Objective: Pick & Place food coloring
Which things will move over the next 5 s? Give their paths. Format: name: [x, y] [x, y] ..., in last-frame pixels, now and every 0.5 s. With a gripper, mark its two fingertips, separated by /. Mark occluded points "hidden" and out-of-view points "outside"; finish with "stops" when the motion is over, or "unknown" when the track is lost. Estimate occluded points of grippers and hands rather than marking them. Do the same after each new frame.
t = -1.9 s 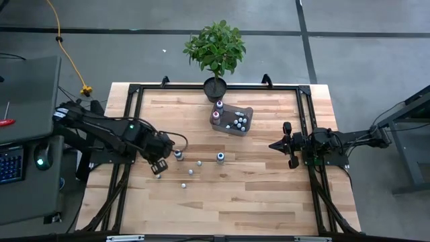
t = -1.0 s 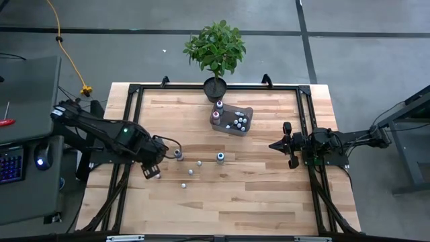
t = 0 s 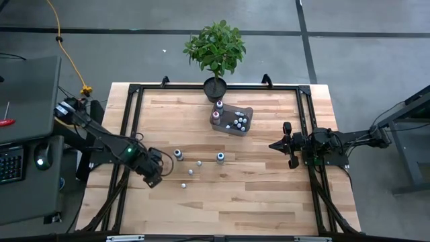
robot's left gripper: [148, 169]/[154, 177] [153, 171]/[157, 181] [157, 170]/[158, 181] [159, 167]/[160, 178] [158, 168]/[159, 179] [158, 170]/[159, 180] [158, 172]/[159, 179] [158, 173]/[159, 179] stops

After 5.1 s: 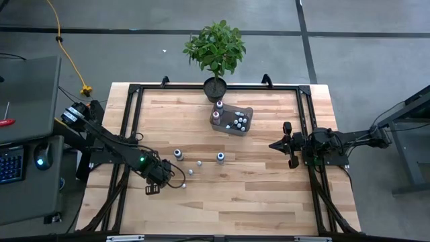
robot's left gripper: [158, 176]/[158, 178] [157, 175]/[157, 177] [164, 169]/[164, 171] [179, 153]/[179, 155] [207, 147]/[207, 150] [227, 136]/[227, 139] [232, 119]/[232, 121] [232, 118]/[232, 120] stops

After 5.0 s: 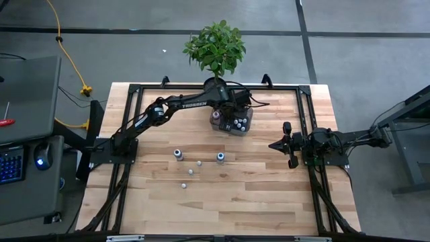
robot's left gripper: [232, 115]/[231, 119] [232, 116]/[231, 120] [230, 111]/[229, 115] [216, 126]/[216, 131] [211, 151]/[211, 157] [182, 152]/[182, 158] [170, 141]/[170, 147] [174, 140]/[173, 152] [177, 143]/[174, 155] [177, 148]/[174, 159] [180, 148]/[177, 159]

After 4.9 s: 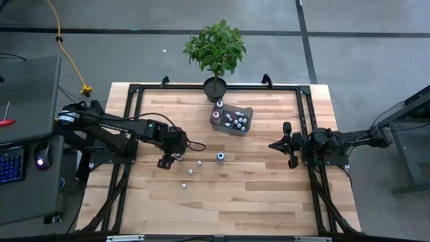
large dark food coloring bottle: [179, 155] [179, 155] [180, 153] [181, 152] [189, 144] [206, 127] [219, 114] hidden hidden hidden hidden
robot's left gripper: [180, 148]/[177, 159] [180, 149]/[177, 157] [180, 151]/[178, 156] [179, 151]/[178, 155] [188, 140]/[187, 145] [201, 122]/[200, 127] [220, 107]/[219, 112] [227, 107]/[226, 112] [227, 106]/[228, 110] [223, 107]/[225, 110] [221, 110]/[224, 113]

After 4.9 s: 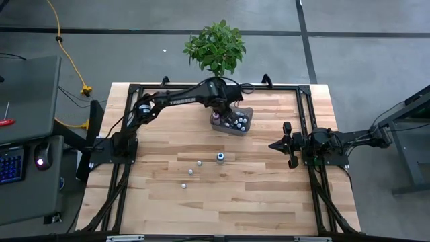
robot's left gripper: [222, 109]/[225, 112] [217, 107]/[221, 109] [215, 106]/[221, 109] [214, 103]/[221, 108] [227, 102]/[231, 110] [239, 113]/[239, 122] [213, 137]/[211, 146] [188, 140]/[185, 149] [169, 145]/[169, 154] [168, 159]/[172, 166] [173, 173]/[176, 181]

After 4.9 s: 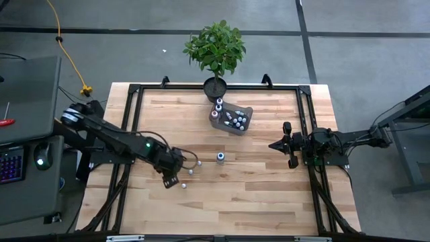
robot's left gripper: [171, 169]/[174, 177] [176, 175]/[180, 184] [185, 177]/[190, 185] [182, 180]/[188, 187] [181, 182]/[186, 189] [182, 183]/[187, 190] [182, 182]/[187, 190] [183, 182]/[187, 190] [183, 182]/[187, 190] [184, 184]/[186, 189] [185, 185]/[186, 187]

